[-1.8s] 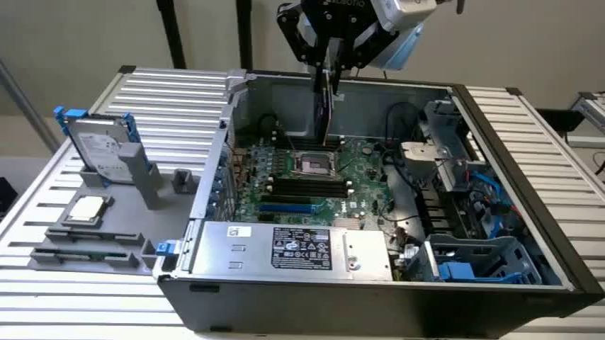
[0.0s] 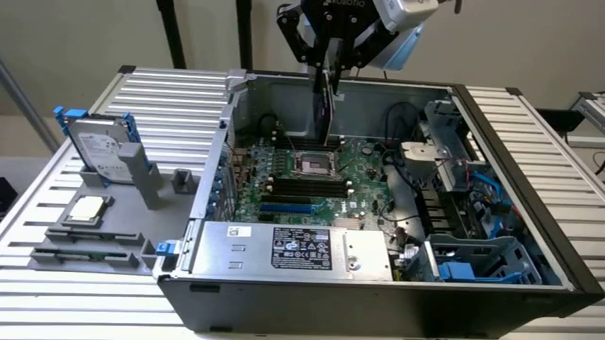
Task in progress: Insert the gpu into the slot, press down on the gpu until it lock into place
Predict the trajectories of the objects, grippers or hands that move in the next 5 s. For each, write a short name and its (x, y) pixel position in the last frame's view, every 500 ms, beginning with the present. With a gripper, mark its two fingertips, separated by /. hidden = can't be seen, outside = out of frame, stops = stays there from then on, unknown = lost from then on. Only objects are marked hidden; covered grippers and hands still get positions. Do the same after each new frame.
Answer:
graphics card: (324, 103) (323, 103) (322, 103) (320, 102) (319, 102) (318, 102) (316, 102) (315, 103) (314, 104) stops
gripper: (329, 88)/(316, 87) (328, 89)/(315, 88) (327, 89)/(315, 89) (326, 89)/(314, 90) (325, 90)/(313, 92) (324, 91)/(313, 93) (323, 92)/(313, 95) (322, 93)/(313, 97) (322, 94)/(313, 98) stops

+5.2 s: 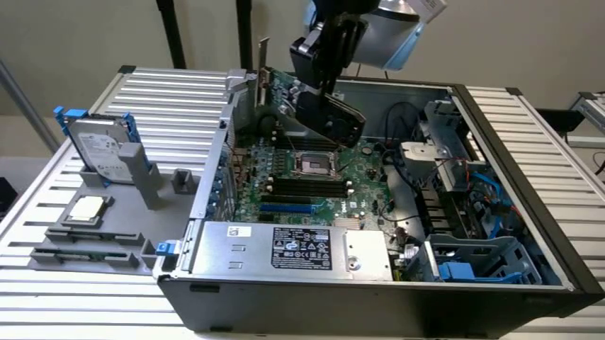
graphics card: (312, 109) (311, 111) (310, 115) (310, 119) (310, 123) (310, 127) (309, 132) (308, 137) (306, 142) (302, 149) (294, 155)
gripper: (320, 98)/(313, 104) (319, 102)/(314, 108) (319, 105)/(315, 112) (319, 109)/(315, 116) (319, 112)/(317, 119) (319, 115)/(318, 122) (319, 118)/(319, 125) (318, 123)/(318, 131) (317, 131)/(317, 139) (312, 137)/(313, 145) (305, 142)/(305, 150)

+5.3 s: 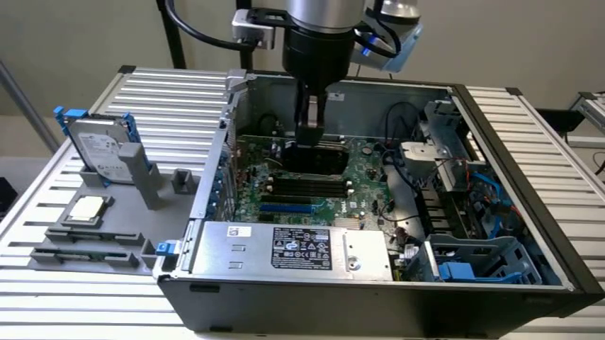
graphics card: (290, 158) (287, 161) (286, 165) (285, 169) (284, 173) (283, 178) (282, 182) (281, 186) stops
gripper: (301, 145)/(301, 153) (298, 149)/(298, 157) (297, 154)/(297, 161) (297, 158)/(297, 166) (296, 162)/(296, 170) (296, 167)/(296, 175) (295, 171)/(295, 179) (295, 175)/(295, 183) stops

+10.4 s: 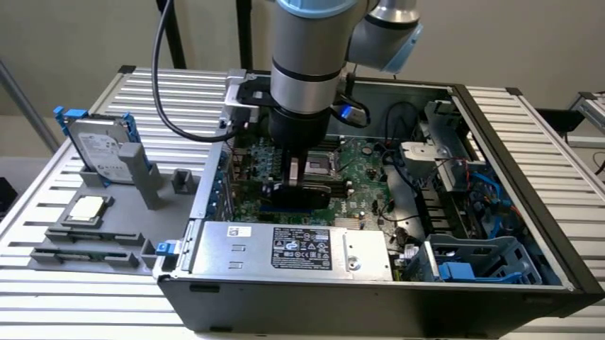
gripper: (289, 185)/(289, 193) (288, 186)/(288, 195) (287, 186)/(287, 195) (288, 188)/(288, 197) (289, 189)/(288, 197) (288, 186)/(288, 195) (289, 176)/(289, 188) (288, 171)/(287, 183) (283, 175)/(283, 178) (274, 176)/(274, 177) (264, 176)/(264, 176)

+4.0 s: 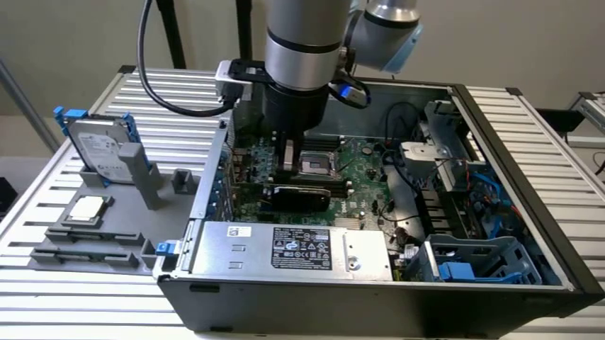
gripper: (283, 175)/(283, 178) (274, 176)/(274, 177) (264, 176)/(264, 176) (256, 175)/(256, 175) (249, 174)/(249, 174) (245, 172)/(245, 173) (242, 173)/(242, 173) stops

